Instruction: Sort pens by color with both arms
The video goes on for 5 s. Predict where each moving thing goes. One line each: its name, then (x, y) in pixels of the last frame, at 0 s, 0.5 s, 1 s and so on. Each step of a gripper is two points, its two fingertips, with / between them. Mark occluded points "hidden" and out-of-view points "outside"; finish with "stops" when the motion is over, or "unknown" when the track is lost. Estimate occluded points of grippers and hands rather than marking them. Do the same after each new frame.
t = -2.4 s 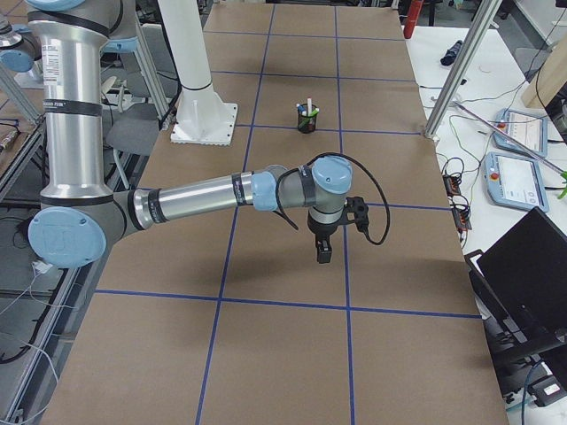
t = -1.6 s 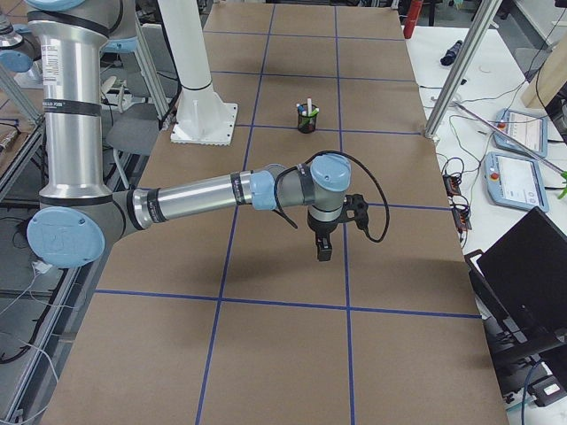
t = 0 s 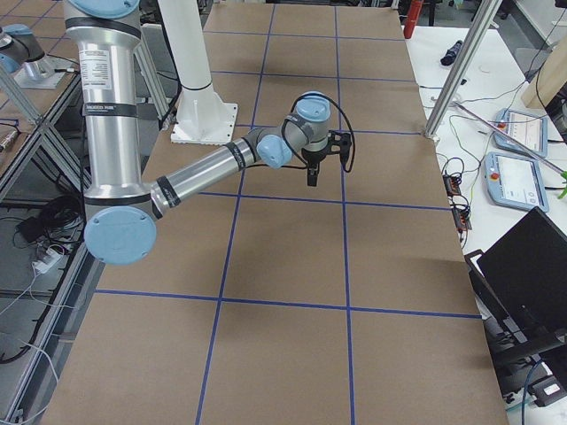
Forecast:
blue pen: hidden hidden (305, 117) (305, 117) (305, 117) (305, 117) (307, 111) (309, 104) (315, 99) (326, 98) (337, 99)
robot's right gripper: (315, 153)/(312, 176) (305, 111)/(302, 131) (293, 91)/(291, 107) (292, 91)/(293, 103) (300, 96)/(303, 106) (300, 103)/(302, 112) (300, 105)/(301, 110) (301, 101)/(302, 104) (306, 87)/(306, 90) (317, 82)/(317, 85) (348, 96)/(348, 99)

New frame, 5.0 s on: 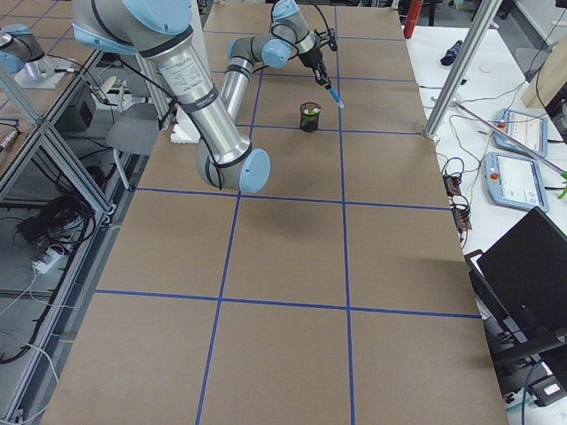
blue pen: (336, 97) (358, 118) (380, 139) (381, 148) (375, 153) stops
robot's left gripper: outside outside outside outside outside/(321, 3) (325, 14)/(327, 20) (321, 43)/(326, 51) (324, 72)/(333, 84) (326, 93)/(335, 107) (316, 105)/(324, 117) (318, 107)/(323, 116)
robot's right gripper: (345, 94)/(345, 97) (375, 121)/(375, 124) (380, 135)/(380, 138) (374, 138)/(375, 141) (370, 137)/(371, 146) (357, 136)/(360, 152) (355, 161)/(358, 180) (350, 185)/(350, 210) (343, 198)/(342, 225) (337, 217)/(341, 244) (338, 217)/(342, 243)

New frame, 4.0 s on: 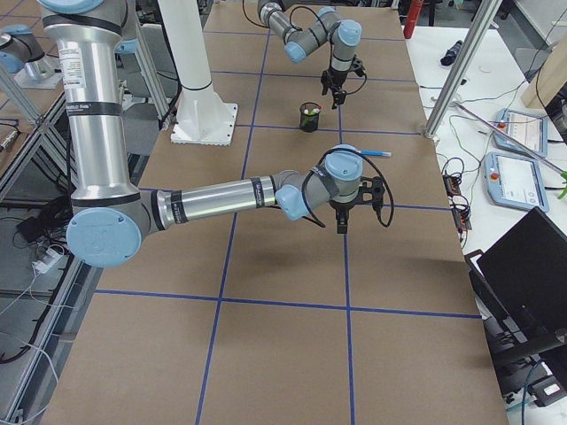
white marker with red cap: (310, 119) (310, 119) (310, 119) (311, 117) (313, 110) (316, 102) (337, 94) (359, 86) (379, 90) (390, 99) (391, 105)
robot's left gripper: (326, 92)/(335, 105) (316, 105)/(324, 117) (318, 107)/(323, 116) (318, 108)/(321, 114) (317, 107)/(319, 110) (324, 89)/(326, 91) (340, 66)/(343, 69) (358, 69)/(360, 70) (379, 78)/(381, 80) (388, 88)/(389, 89) (390, 94)/(392, 95)
robot's right gripper: (343, 197)/(343, 224) (337, 217)/(341, 243) (338, 217)/(342, 243) (338, 215)/(343, 242) (339, 214)/(343, 240) (342, 209)/(346, 235) (350, 183)/(352, 208) (350, 148)/(346, 171) (342, 116)/(334, 135) (334, 101)/(324, 119) (330, 92)/(319, 109)

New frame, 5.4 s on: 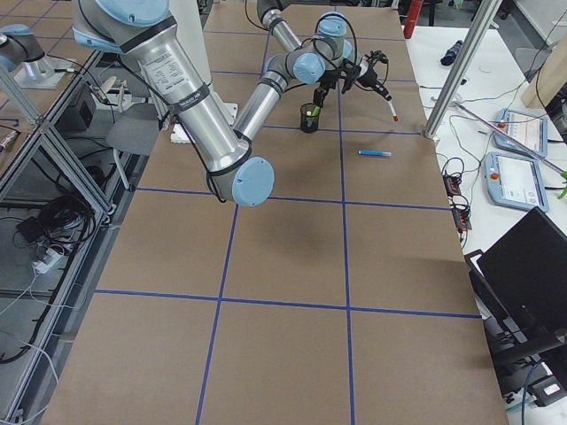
white marker with red cap: (392, 110) (390, 116) (388, 122) (379, 126) (374, 131) (370, 135) stops
robot's left gripper: (389, 98)/(391, 100) (385, 105)/(387, 106) (384, 111)/(385, 112) (381, 114)/(383, 116) (378, 106)/(384, 115) (377, 74)/(382, 80) (369, 39)/(369, 45) (365, 29)/(364, 35) stops
robot's right gripper: (331, 89)/(320, 106) (332, 94)/(321, 111) (329, 99)/(317, 116) (328, 99)/(316, 116) (327, 100)/(315, 117) (327, 92)/(316, 109) (329, 80)/(322, 96) (321, 89)/(320, 103) (319, 94)/(323, 106) (318, 100)/(322, 108) (318, 103)/(320, 109)

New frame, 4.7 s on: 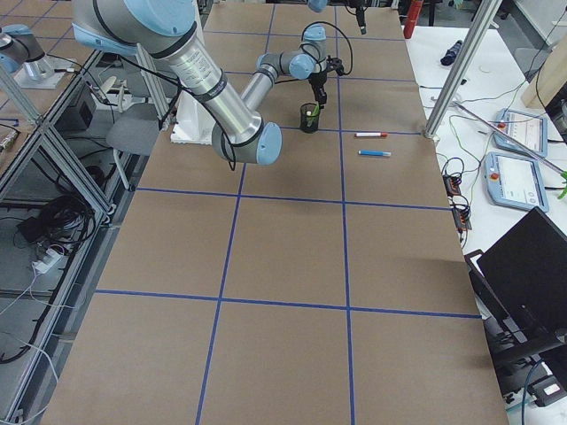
green pen: (314, 114) (326, 107) (337, 99) (349, 91) (363, 95) (377, 100) (390, 105) (384, 111) (378, 117) (363, 123) (361, 123)
robot's left gripper: (365, 29)/(365, 35) (365, 29)/(365, 35) (365, 29)/(365, 35) (365, 28)/(365, 34) (365, 28)/(366, 34) (360, 31)/(362, 35) (342, 49)/(345, 51) (332, 53)/(336, 54) stops
robot's right gripper: (317, 101)/(321, 109) (319, 104)/(320, 107) (327, 88)/(329, 90) (347, 77)/(348, 80) (371, 84)/(371, 87) (383, 89)/(383, 92) (388, 95)/(388, 98) (381, 102)/(382, 104) (378, 106)/(379, 108) (376, 104)/(378, 107) (369, 98)/(375, 109)

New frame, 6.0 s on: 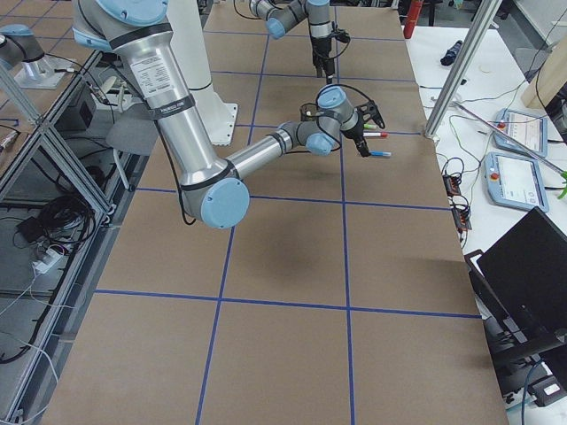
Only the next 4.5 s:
yellow pen: (307, 120) (307, 120) (307, 120) (307, 120) (307, 120) (307, 120) (307, 120) (314, 113) (326, 97) (339, 82)
robot's left gripper: (321, 76)/(329, 82) (321, 93)/(331, 104) (314, 98)/(328, 109) (301, 106)/(316, 115) (301, 110)/(311, 116) (302, 110)/(311, 116) (304, 112)/(310, 116) (306, 111)/(309, 113) (310, 89)/(313, 91) (325, 75)/(327, 77)
robot's right gripper: (362, 133)/(369, 151) (361, 149)/(367, 169) (359, 154)/(364, 174) stops

